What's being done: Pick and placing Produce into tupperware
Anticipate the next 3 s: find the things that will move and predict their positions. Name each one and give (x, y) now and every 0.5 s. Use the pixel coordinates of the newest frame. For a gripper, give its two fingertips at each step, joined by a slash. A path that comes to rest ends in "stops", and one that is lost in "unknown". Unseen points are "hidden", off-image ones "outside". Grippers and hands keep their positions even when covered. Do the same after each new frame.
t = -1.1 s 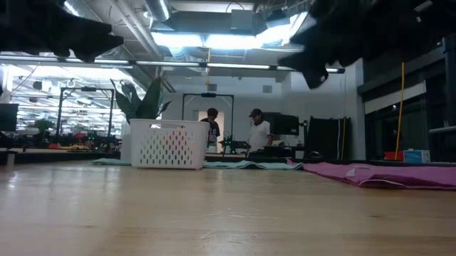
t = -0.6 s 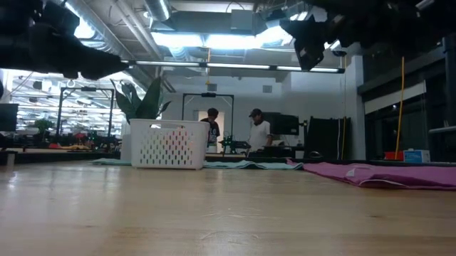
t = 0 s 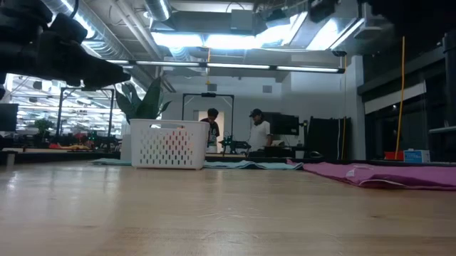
robot's right gripper: outside outside outside/(393, 3) (430, 3)/(390, 20) (389, 41)/(367, 52) (378, 21)/(362, 32) (378, 21)/(362, 34)

